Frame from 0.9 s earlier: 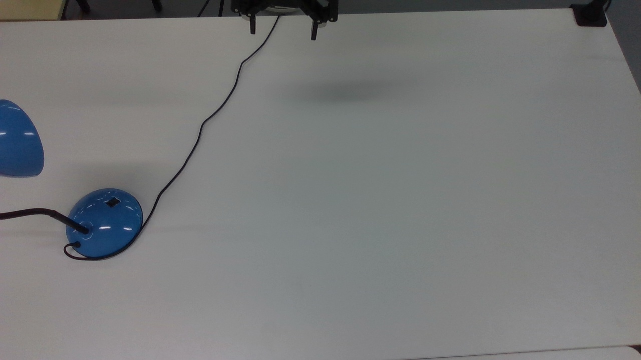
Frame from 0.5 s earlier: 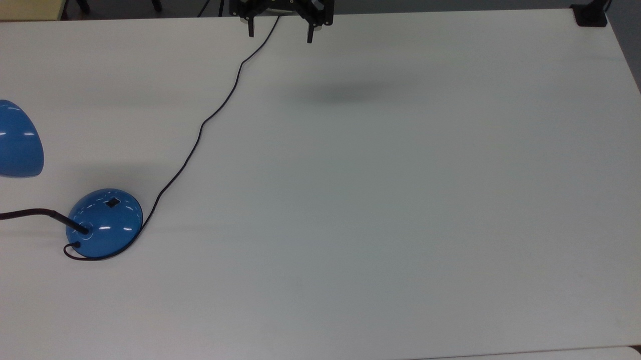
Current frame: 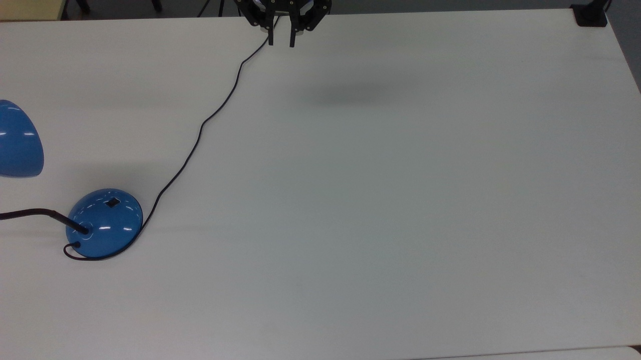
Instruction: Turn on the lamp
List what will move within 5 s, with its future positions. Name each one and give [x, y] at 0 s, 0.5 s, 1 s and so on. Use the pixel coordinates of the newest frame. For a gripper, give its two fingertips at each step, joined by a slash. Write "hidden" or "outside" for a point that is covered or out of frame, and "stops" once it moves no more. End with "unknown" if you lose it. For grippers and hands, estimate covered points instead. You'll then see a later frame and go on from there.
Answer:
gripper: [270, 38]/[291, 40] [268, 47]/[269, 47] [190, 140]/[190, 140] [133, 188]/[133, 188] [111, 199]/[111, 199] [104, 197]/[104, 197] [103, 207]/[103, 207] [100, 208]/[101, 209] [102, 207]/[102, 207] [107, 204]/[108, 204] [110, 203]/[111, 203]

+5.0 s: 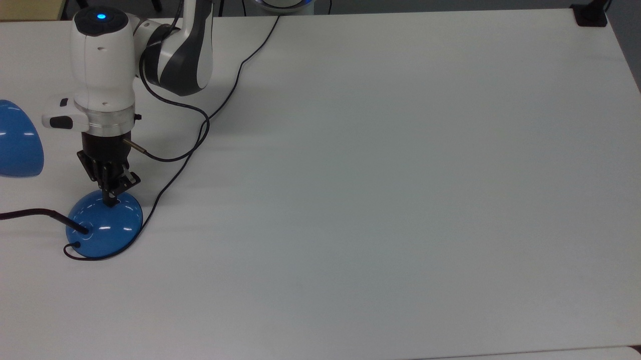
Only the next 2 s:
gripper: [110, 203]/[111, 203] [109, 206]/[109, 207] [105, 207]/[105, 207] [180, 181]/[181, 181] [281, 69]/[286, 69]

